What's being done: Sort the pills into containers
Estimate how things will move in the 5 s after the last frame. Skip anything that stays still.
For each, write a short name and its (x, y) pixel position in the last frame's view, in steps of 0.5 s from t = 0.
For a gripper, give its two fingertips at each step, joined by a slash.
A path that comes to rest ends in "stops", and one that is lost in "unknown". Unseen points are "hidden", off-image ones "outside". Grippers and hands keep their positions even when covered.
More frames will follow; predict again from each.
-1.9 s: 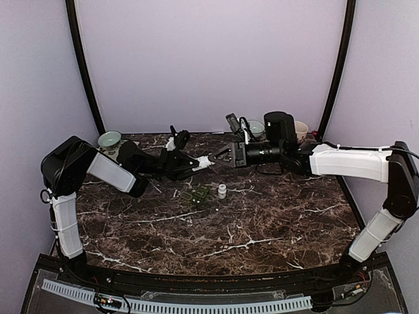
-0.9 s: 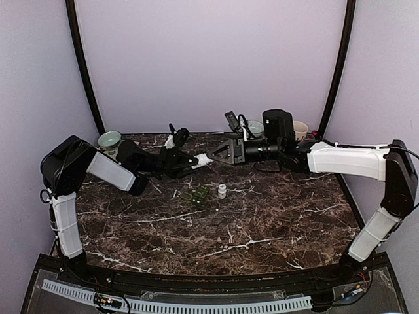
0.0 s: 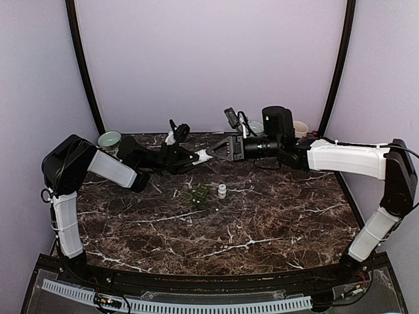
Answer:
white pill bottle: (202, 156) (203, 149) (204, 151) (204, 150) (203, 143) (202, 140) (202, 141) (202, 141) (203, 140) (203, 139) (206, 135)
robot's left gripper: (202, 163)/(199, 159) (204, 154)/(201, 152) (205, 157)/(204, 154) (205, 157)/(204, 155) (206, 151)/(204, 148) (206, 148)/(202, 145) (205, 148)/(204, 146) (204, 148)/(207, 148) (204, 144)/(210, 146) (203, 143)/(209, 145) (203, 138)/(209, 141)
robot's right gripper: (207, 153)/(209, 153) (206, 141)/(209, 142) (208, 145)/(211, 146) (206, 145)/(210, 146) (205, 136)/(208, 138) (204, 131)/(206, 133) (204, 133)/(207, 136) (204, 135)/(208, 138) (205, 132)/(209, 135) (204, 131)/(208, 134) (200, 132)/(205, 136)

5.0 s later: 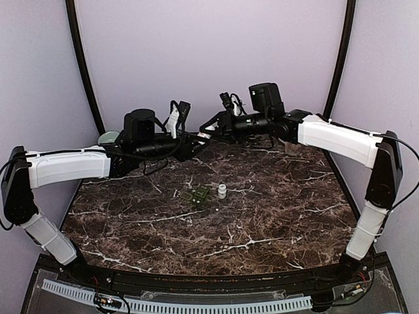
white pill bottle: (206, 135) (207, 134) (202, 129) (197, 123) (201, 130) (207, 139) (208, 140) (208, 141) (208, 139) (210, 135) (212, 139)
robot's left gripper: (203, 139)/(209, 142) (203, 138)/(209, 141) (199, 135)/(205, 138) (196, 129)/(200, 132) (203, 141)/(204, 142) (207, 147)/(207, 148) (209, 150)/(209, 149) (210, 148)/(210, 148) (210, 147)/(209, 147) (211, 140)/(212, 140) (210, 144)/(215, 148)
robot's right gripper: (200, 131)/(206, 136) (199, 135)/(206, 140) (202, 135)/(209, 141) (209, 142)/(216, 146) (216, 128)/(222, 131) (216, 130)/(221, 132) (214, 132)/(219, 135) (214, 134)/(217, 135) (213, 133)/(216, 135) (213, 126)/(216, 129) (214, 133)/(218, 136)

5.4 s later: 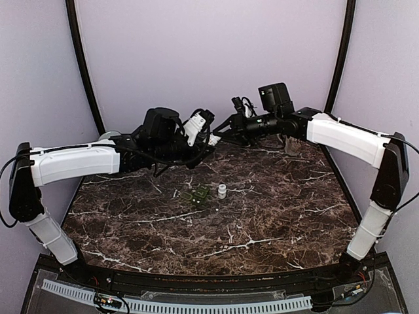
robot's left gripper: (208, 143)/(214, 150) (211, 144)/(218, 151) (208, 140)/(214, 146) (212, 149)/(216, 152) (214, 153)/(215, 154) (216, 157)/(216, 157) (215, 154)/(215, 154) (216, 154)/(215, 154) (215, 150)/(216, 151) (215, 153)/(220, 159) (210, 147)/(218, 154)
robot's right gripper: (213, 134)/(217, 138) (211, 135)/(217, 140) (213, 131)/(220, 136) (220, 133)/(227, 138) (223, 133)/(229, 137) (221, 137)/(227, 141) (220, 140)/(225, 143) (220, 142)/(222, 144) (219, 139)/(222, 142) (220, 145)/(224, 149) (217, 141)/(221, 145)

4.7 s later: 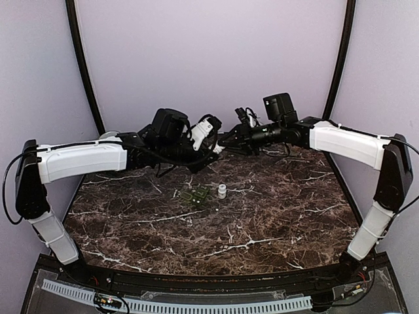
white pill bottle: (217, 148) (214, 141) (215, 141) (216, 143) (217, 146) (217, 148) (231, 153) (248, 163) (257, 173) stops
robot's left gripper: (212, 151)/(218, 158) (210, 144)/(217, 151) (211, 143)/(218, 151) (215, 147)/(222, 155) (214, 142)/(224, 154) (207, 137)/(220, 151) (189, 144)/(204, 157) (183, 153)/(198, 164) (179, 157)/(194, 167) stops
robot's right gripper: (219, 144)/(222, 148) (217, 138)/(220, 142) (216, 137)/(221, 142) (215, 142)/(220, 146) (213, 146)/(217, 150) (213, 146)/(217, 149) (229, 146)/(235, 148) (248, 165)/(255, 163) (254, 170)/(261, 168) (255, 173)/(262, 171) (253, 176)/(264, 173)

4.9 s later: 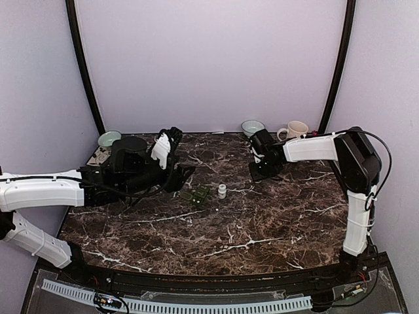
robot's left gripper: (179, 158)/(194, 168) (178, 157)/(194, 168) (155, 138)/(178, 146) (143, 139)/(168, 142) (143, 146)/(167, 146) (148, 152)/(171, 153) (150, 156)/(172, 157) (157, 169)/(178, 170) (156, 183)/(176, 181) (154, 192)/(171, 185) (158, 195)/(170, 189)
robot's right gripper: (253, 176)/(264, 173) (253, 167)/(266, 164) (257, 109)/(283, 109) (243, 107)/(260, 106) (215, 139)/(231, 135) (219, 166)/(234, 161) (218, 181)/(233, 176) (218, 182)/(232, 177) (214, 184)/(227, 179) (207, 182)/(213, 180) (202, 188)/(204, 187)

